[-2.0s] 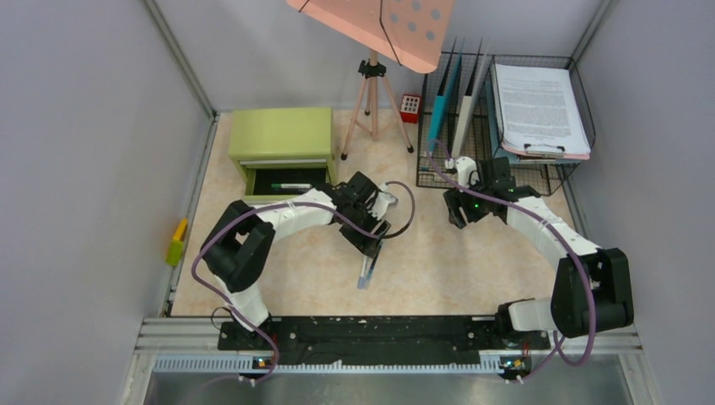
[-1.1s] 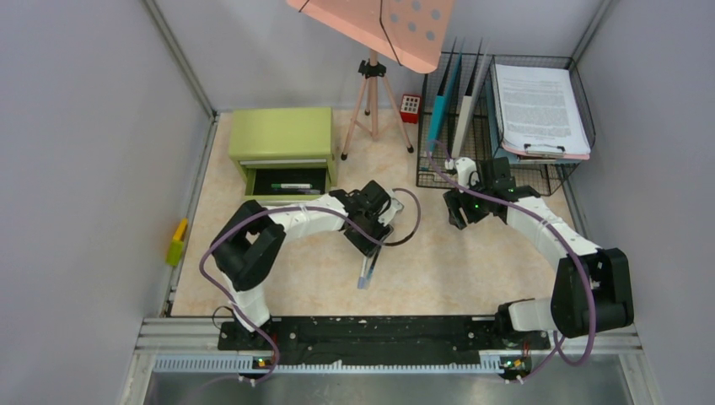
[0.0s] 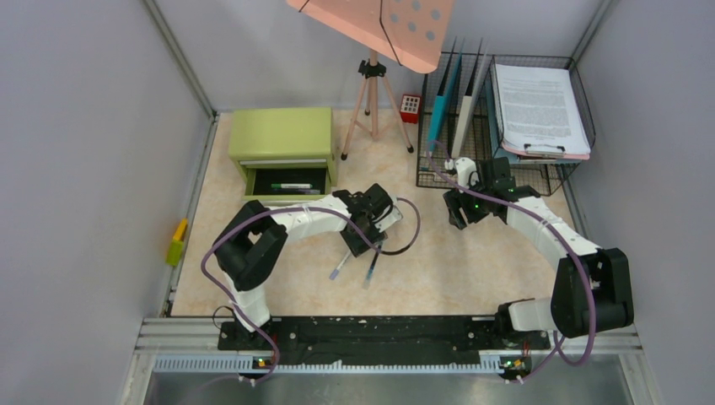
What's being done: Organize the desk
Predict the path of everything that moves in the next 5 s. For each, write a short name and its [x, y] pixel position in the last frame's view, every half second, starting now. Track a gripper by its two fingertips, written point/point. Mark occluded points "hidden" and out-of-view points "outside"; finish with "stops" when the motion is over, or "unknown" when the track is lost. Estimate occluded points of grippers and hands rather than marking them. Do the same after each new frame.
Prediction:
white marker with blue cap: [344, 262] [342, 261] hidden hidden hidden hidden hidden hidden hidden hidden [298, 191]
robot's left gripper: [348, 239]/[358, 254] [343, 250]/[349, 261] [340, 253]/[341, 256] [329, 228]/[330, 231] [300, 185]/[301, 187] [297, 177]/[297, 180] [297, 173]/[298, 183] [297, 154]/[311, 181] [318, 175]/[338, 201] [360, 225]/[375, 248] [372, 230]/[392, 249]

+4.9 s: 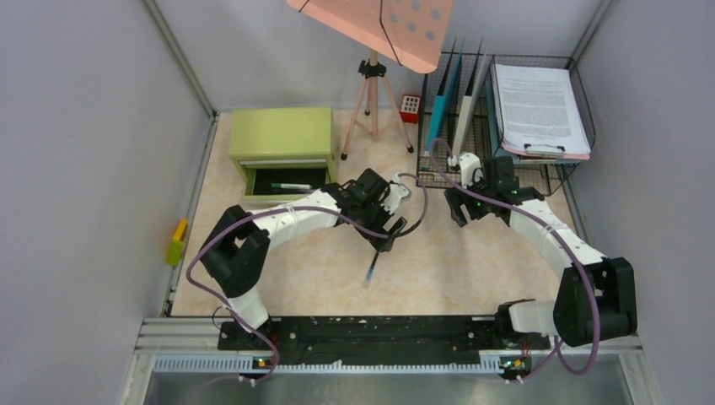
dark blue pen: [373, 264] [373, 264] [369, 261] [357, 248] [344, 234] hidden hidden hidden hidden hidden hidden
robot's left gripper: [371, 230]/[390, 250] [373, 241]/[386, 255] [372, 249]/[378, 256] [366, 250]/[366, 250] [342, 208]/[342, 208] [307, 172]/[307, 172] [304, 181]/[304, 181] [304, 181]/[304, 183] [304, 175]/[304, 181] [299, 165]/[302, 180] [293, 195]/[302, 219]

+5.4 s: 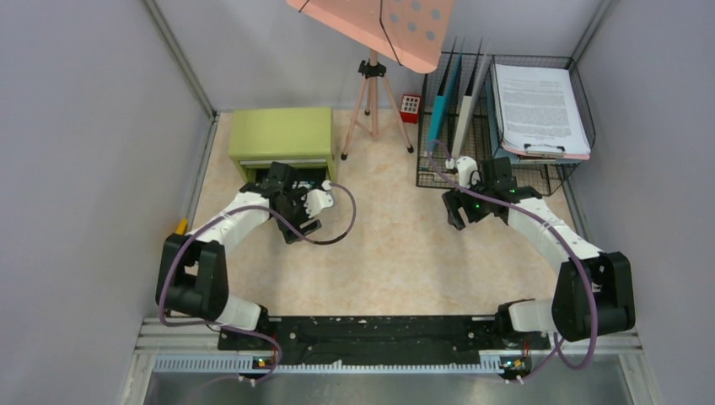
robot's left gripper: [294, 218]/[302, 239] [288, 203]/[298, 223] [286, 188]/[296, 209] [285, 180]/[294, 201] [282, 183]/[291, 204] [261, 194]/[282, 214] [239, 193]/[271, 208] [226, 192]/[263, 196] [233, 206]/[269, 207] [239, 207]/[275, 209] [241, 207]/[276, 210]
robot's right gripper: [450, 220]/[470, 207] [450, 220]/[470, 207] [450, 221]/[470, 208] [450, 222]/[470, 209] [450, 222]/[470, 208] [449, 223]/[473, 206] [456, 206]/[486, 190] [467, 203]/[501, 190] [473, 205]/[509, 195] stops

